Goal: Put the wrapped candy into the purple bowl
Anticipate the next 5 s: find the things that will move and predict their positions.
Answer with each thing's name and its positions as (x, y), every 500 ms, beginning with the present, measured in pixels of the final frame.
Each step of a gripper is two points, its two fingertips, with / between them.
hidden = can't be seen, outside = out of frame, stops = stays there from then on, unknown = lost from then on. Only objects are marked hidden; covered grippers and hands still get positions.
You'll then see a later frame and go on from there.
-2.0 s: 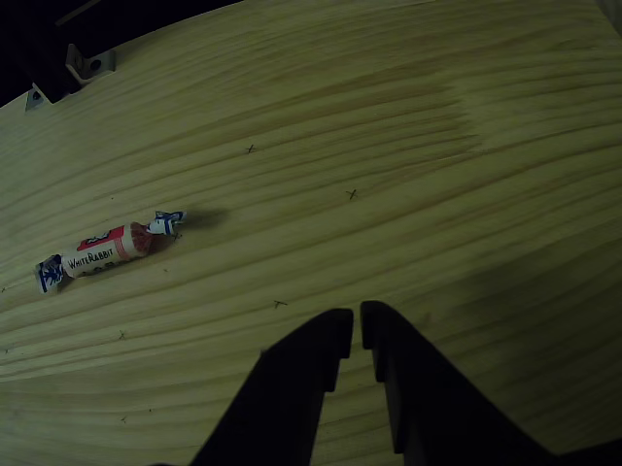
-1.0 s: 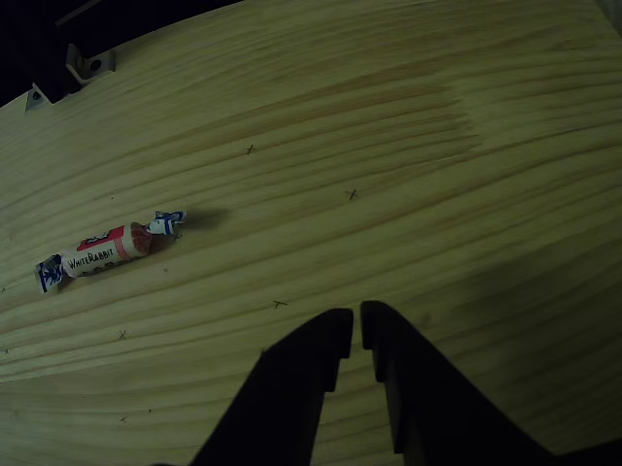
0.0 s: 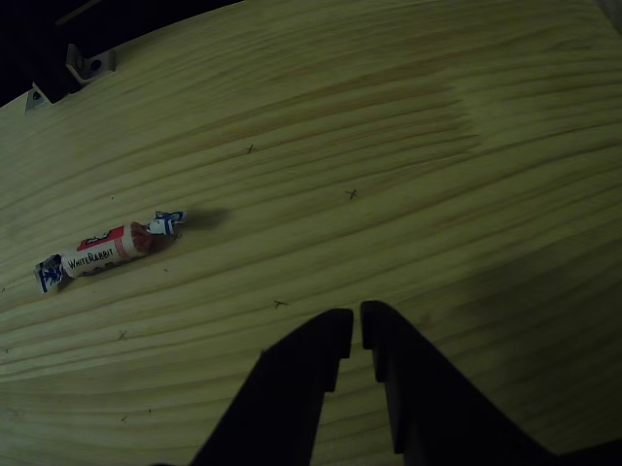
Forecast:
White Rabbit wrapped candy: (107, 250) (111, 245) (97, 176) (118, 135) (198, 161) (278, 186) (302, 248) (273, 268) (289, 276) (320, 283) (332, 289)
black gripper: (348, 312)/(365, 304) (346, 312)/(365, 304) (346, 312)/(365, 304) (338, 311)/(366, 304) (317, 308)/(366, 304) (295, 306)/(366, 304) (245, 305)/(366, 304) (243, 304)/(366, 303) (266, 305)/(366, 303) (293, 306)/(366, 304) (304, 310)/(365, 307)

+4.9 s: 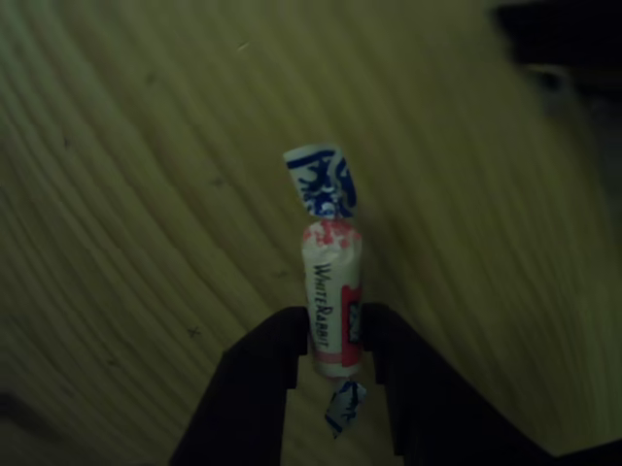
White Rabbit wrapped candy: (332, 288) (333, 292) (333, 292) (333, 289) (333, 288) (332, 285) (313, 300) (158, 359) hidden hidden hidden
black gripper: (304, 310)/(365, 306) (303, 313)/(365, 310) (303, 313)/(366, 309) (304, 310)/(366, 307) (304, 310)/(366, 306) (303, 309)/(366, 307) (304, 309)/(366, 307) (331, 315)/(365, 309) (348, 312)/(365, 304) stops

